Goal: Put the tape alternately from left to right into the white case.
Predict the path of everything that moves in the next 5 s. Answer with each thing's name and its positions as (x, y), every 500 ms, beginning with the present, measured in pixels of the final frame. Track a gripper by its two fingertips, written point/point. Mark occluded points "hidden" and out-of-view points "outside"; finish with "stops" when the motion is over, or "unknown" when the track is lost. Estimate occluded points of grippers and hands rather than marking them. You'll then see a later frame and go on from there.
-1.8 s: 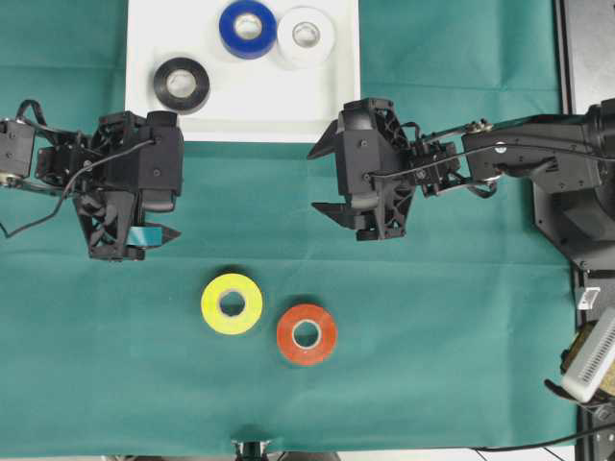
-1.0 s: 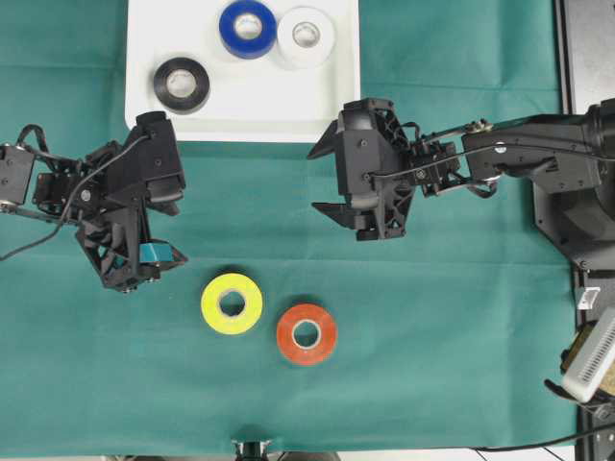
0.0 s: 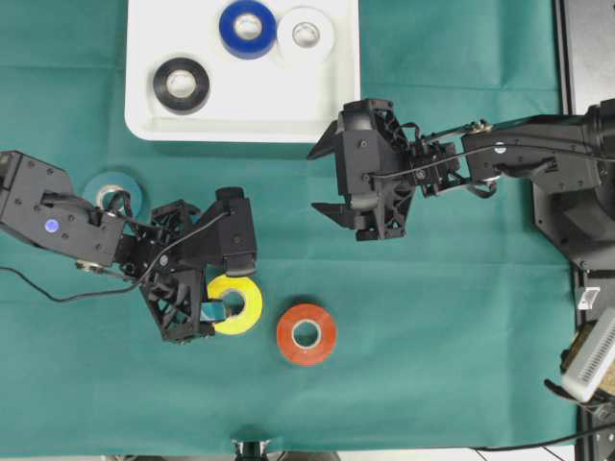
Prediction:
yellow tape roll: (232, 303) (232, 303) (232, 303) (235, 301) (232, 299) (221, 285) (233, 232) (246, 163) (254, 105) (253, 86) (251, 93)
robot's left gripper: (226, 259)/(233, 320) (230, 253)/(239, 312) (235, 254)/(244, 313) (238, 274)/(240, 290) (234, 274)/(236, 291) (221, 262)/(223, 279) (237, 203)/(240, 220) (249, 121)/(253, 138) (253, 78)/(259, 93) (251, 57)/(258, 72) (238, 40)/(263, 94)

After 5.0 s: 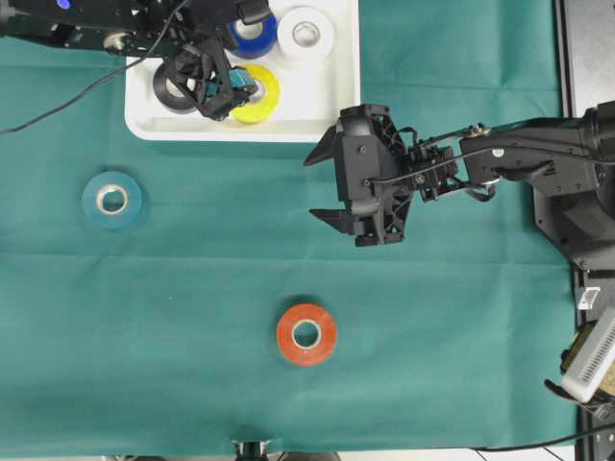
robot's left gripper: (238, 40)/(262, 93) (234, 46)/(258, 100) (227, 74)/(246, 132) (216, 119)/(227, 182) (195, 157)/(198, 221) (194, 159)/(196, 224) stops
robot's right gripper: (313, 223)/(312, 158) (313, 223)/(312, 158) (313, 223)/(312, 158) (313, 223)/(312, 158) (313, 223)/(312, 158) (315, 233)/(311, 168) (326, 295)/(315, 229) (323, 321)/(308, 256) (308, 344)/(292, 280) (305, 347)/(291, 286) (302, 346)/(289, 289)

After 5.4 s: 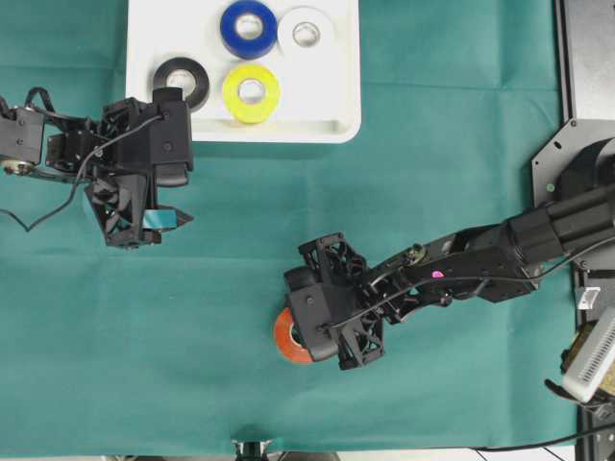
red tape roll: (304, 332) (295, 336) (286, 307) (259, 228) (232, 150) (207, 76) (197, 36) (197, 35) (184, 29) stops
robot's left gripper: (191, 161)/(193, 226) (190, 161)/(193, 226) (191, 164)/(192, 229) (189, 170)/(190, 235) (189, 175)/(189, 240) stops
robot's right gripper: (296, 321)/(295, 314) (290, 323)/(289, 316) (283, 295)/(282, 288) (254, 195)/(255, 188) (231, 122)/(232, 114) (207, 56)/(209, 49) (199, 16)/(202, 9) (198, 18)/(202, 7) (185, 53)/outside (188, 73)/(207, 12) (221, 178)/(226, 112)

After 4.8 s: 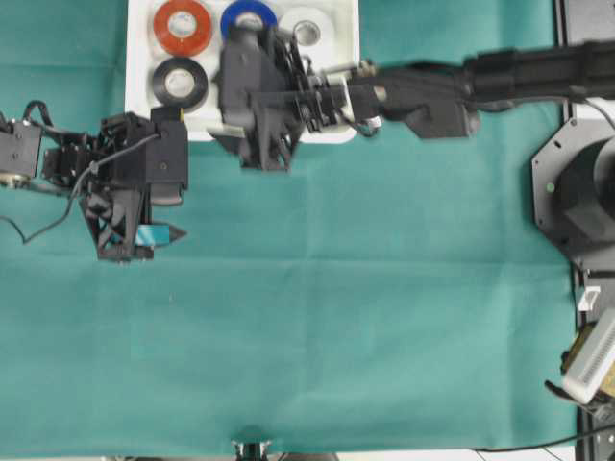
teal tape roll: hidden hidden hidden hidden (112, 200) (112, 200) (114, 199) (117, 198) (123, 189) (130, 147) (177, 111)
robot's left gripper: (188, 176)/(187, 241) (187, 177)/(186, 241) (187, 177)/(186, 241) (164, 180)/(162, 245) (116, 185)/(114, 248) (120, 192)/(120, 251) (122, 205)/(122, 238) (122, 213)/(122, 228) (130, 205)/(129, 222) (138, 158)/(139, 174) (168, 97)/(171, 112)
robot's right gripper: (205, 136)/(216, 72) (243, 217)/(242, 151) (259, 242)/(253, 177) stops

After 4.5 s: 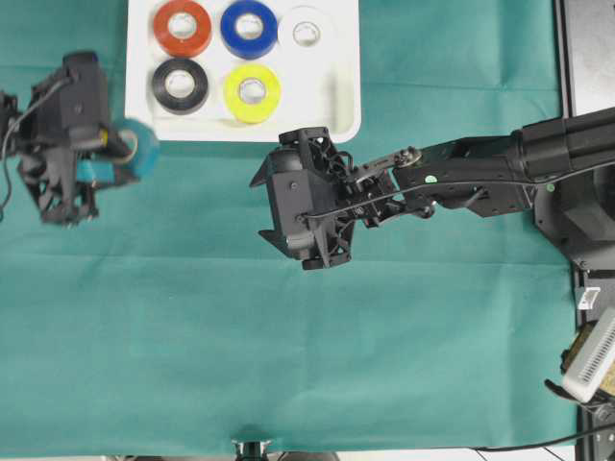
teal tape roll: (127, 149) (174, 113) (221, 77) (252, 82) (284, 86) (304, 92) (306, 101) stops
robot's left gripper: (136, 163)/(138, 179) (165, 97)/(169, 113) (232, 84)/(234, 100) (292, 70)/(293, 86) (301, 70)/(302, 86) (294, 52)/(300, 117) (266, 58)/(271, 124) (219, 96)/(219, 163) (175, 135)/(170, 202) (162, 155)/(155, 222) (164, 155)/(157, 222)

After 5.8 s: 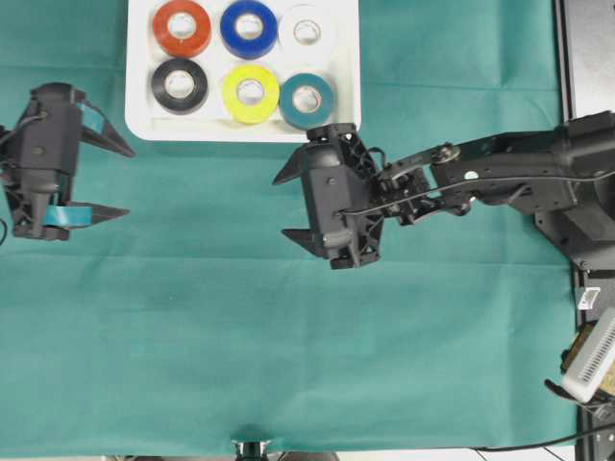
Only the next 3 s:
robot's left gripper: (135, 148)/(127, 218) (111, 143)/(103, 214) (90, 136)/(81, 210) (65, 130)/(56, 206) (44, 118)/(38, 195) (37, 114)/(32, 191) (35, 112)/(31, 189)
robot's right gripper: (286, 244)/(280, 177) (300, 240)/(294, 172) (323, 235)/(317, 166) (343, 232)/(339, 162) (358, 220)/(355, 150) (389, 197)/(388, 128) (439, 199)/(436, 132)

